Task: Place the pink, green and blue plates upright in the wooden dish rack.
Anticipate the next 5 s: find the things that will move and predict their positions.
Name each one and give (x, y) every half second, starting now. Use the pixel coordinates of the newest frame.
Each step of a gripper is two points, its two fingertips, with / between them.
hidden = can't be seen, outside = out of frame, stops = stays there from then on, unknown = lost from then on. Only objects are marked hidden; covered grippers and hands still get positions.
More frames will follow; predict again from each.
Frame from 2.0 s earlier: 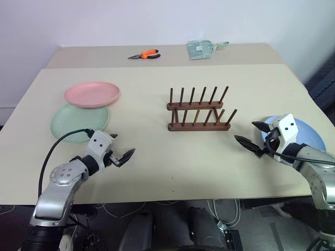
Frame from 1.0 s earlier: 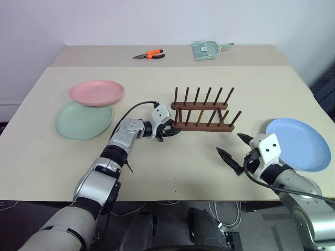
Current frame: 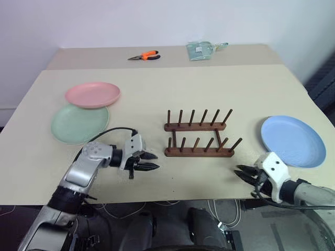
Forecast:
wooden dish rack: (200, 137) (202, 122) (201, 115) stops
pink plate: (94, 94) (94, 94) (94, 94) (97, 93) (131, 79) (186, 55) (196, 64) (236, 48) (236, 75) (237, 97) (237, 97)
green plate: (82, 121) (82, 121) (82, 121) (82, 121) (82, 120) (83, 118) (83, 118) (83, 118) (83, 118) (83, 118) (86, 116)
left gripper: (158, 157)/(160, 166) (173, 140)/(176, 144) (150, 129)/(159, 135) (94, 95)/(100, 100) (107, 80)/(111, 84) (155, 66)/(157, 70) (165, 70)/(168, 72) (132, 82)/(152, 85) (163, 133)/(174, 149) (155, 125)/(170, 142) (110, 119)/(121, 126)
right gripper: (233, 170)/(236, 166) (223, 143)/(227, 140) (210, 142)/(220, 132) (195, 147)/(207, 132) (188, 133)/(200, 112) (182, 107)/(196, 78) (192, 99)/(191, 97) (226, 66)/(239, 64) (234, 78)/(248, 78) (249, 71)/(265, 65) (216, 94)/(232, 77)

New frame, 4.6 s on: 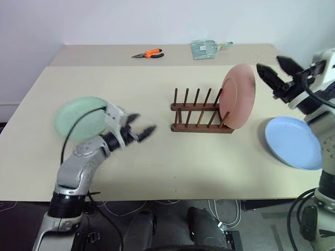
green plate: (83, 118) (87, 115) (108, 103) (179, 67) (187, 67) (205, 67) (208, 90) (214, 97) (209, 96) stops
blue plate: (296, 143) (296, 143) (296, 143) (296, 143) (296, 143) (296, 143) (296, 143) (296, 143) (300, 107) (283, 35) (182, 41)
left gripper: (140, 115)/(157, 125) (102, 120)/(112, 127) (86, 113)/(90, 115) (134, 56)/(137, 55) (108, 43)/(113, 43) (150, 123)/(162, 131) (160, 131)/(172, 141) (167, 135)/(177, 147) (171, 134)/(180, 147) (162, 130)/(172, 142) (134, 118)/(147, 126)
right gripper: (256, 64)/(277, 56) (206, 101)/(220, 83) (166, 127)/(175, 100) (170, 108)/(174, 86) (183, 93)/(185, 90) (200, 68)/(216, 69) (214, 80)/(233, 79) (268, 104)/(289, 96) (266, 119)/(281, 115) (265, 39)/(278, 39) (183, 10)/(194, 11)

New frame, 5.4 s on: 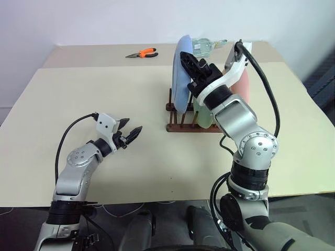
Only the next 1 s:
blue plate: (182, 74) (182, 96) (182, 96)
right gripper: (180, 52)/(192, 54) (186, 41)/(205, 35) (247, 110)/(263, 103)

